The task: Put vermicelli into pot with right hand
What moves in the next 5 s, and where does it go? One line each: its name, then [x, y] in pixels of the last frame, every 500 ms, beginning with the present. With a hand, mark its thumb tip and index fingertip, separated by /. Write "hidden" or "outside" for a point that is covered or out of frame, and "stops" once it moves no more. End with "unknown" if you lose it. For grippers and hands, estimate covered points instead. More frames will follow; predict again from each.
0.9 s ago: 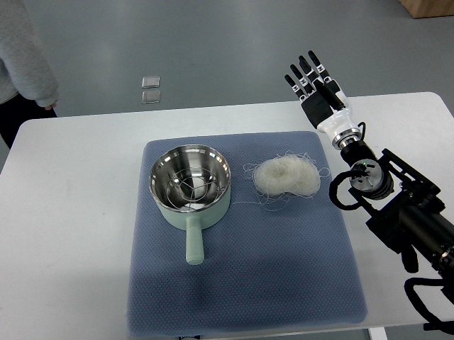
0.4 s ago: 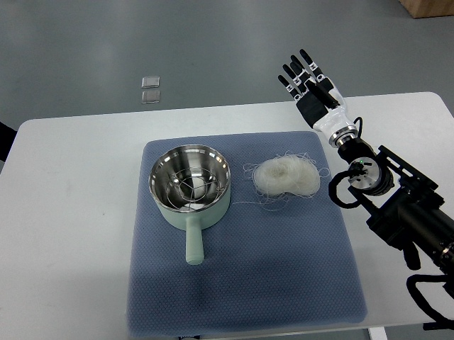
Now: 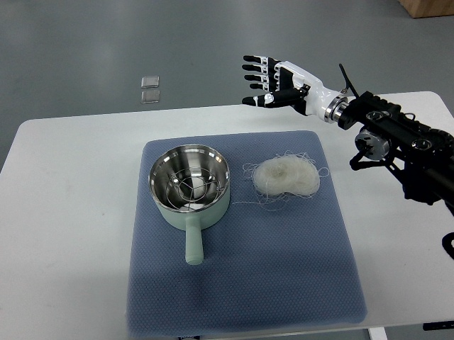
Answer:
white vermicelli bundle: [287, 176] [287, 176] [287, 176] [287, 177] [288, 154] [289, 93] [211, 85] [183, 144] [189, 156] [185, 183] [185, 183]
black and white robot hand: [243, 101]/[245, 58] [306, 135]/[269, 106] [303, 173]/[268, 147] [298, 185]/[270, 157] [293, 167]/[270, 136] [290, 104]/[268, 67] [211, 95]/[188, 56] [183, 151]/[160, 120] [190, 163]/[169, 132] [188, 173]/[148, 139] [187, 82]/[169, 29]

